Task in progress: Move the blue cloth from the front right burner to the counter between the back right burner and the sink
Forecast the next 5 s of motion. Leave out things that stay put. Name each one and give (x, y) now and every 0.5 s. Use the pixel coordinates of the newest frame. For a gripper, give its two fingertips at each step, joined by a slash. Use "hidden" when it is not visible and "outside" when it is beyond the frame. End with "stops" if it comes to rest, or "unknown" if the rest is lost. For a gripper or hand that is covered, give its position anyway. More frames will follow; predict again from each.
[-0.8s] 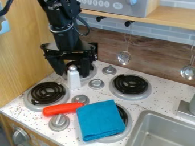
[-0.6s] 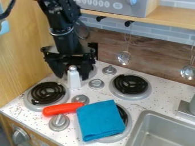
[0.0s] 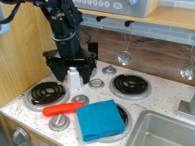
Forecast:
blue cloth: (100, 120) (100, 120) (100, 120) (100, 120) (100, 120) (100, 120) (101, 120) (103, 119) (107, 116) (133, 107) (150, 99)
black robot gripper: (62, 82)/(85, 84) (66, 85)/(89, 88) (78, 94)/(101, 97) (87, 102)/(109, 108) (91, 110)/(112, 117) (91, 116)/(111, 123) (95, 119)/(111, 125) (104, 119)/(112, 123) (113, 116)/(117, 118) (139, 108)/(143, 109) (154, 96)/(158, 97)

